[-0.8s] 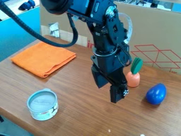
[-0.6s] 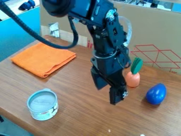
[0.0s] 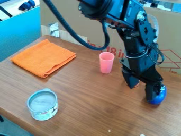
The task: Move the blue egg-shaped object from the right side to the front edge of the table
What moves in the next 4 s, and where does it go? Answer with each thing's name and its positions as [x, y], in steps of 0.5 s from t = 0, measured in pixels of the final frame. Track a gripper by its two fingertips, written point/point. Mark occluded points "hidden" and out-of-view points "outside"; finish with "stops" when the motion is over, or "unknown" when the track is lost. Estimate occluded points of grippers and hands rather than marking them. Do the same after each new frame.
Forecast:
blue plastic egg: [156, 94] [156, 94] [156, 94] [154, 94] [153, 94] [123, 112] [101, 131] stops
black robot gripper: [132, 88]/[149, 100] [140, 89]/[159, 101] [146, 91]/[165, 102] [144, 94]/[162, 104] [142, 97]/[159, 107] [112, 114]/[131, 127] [92, 135]/[110, 135] [87, 126]/[106, 133] [83, 117]/[102, 130]

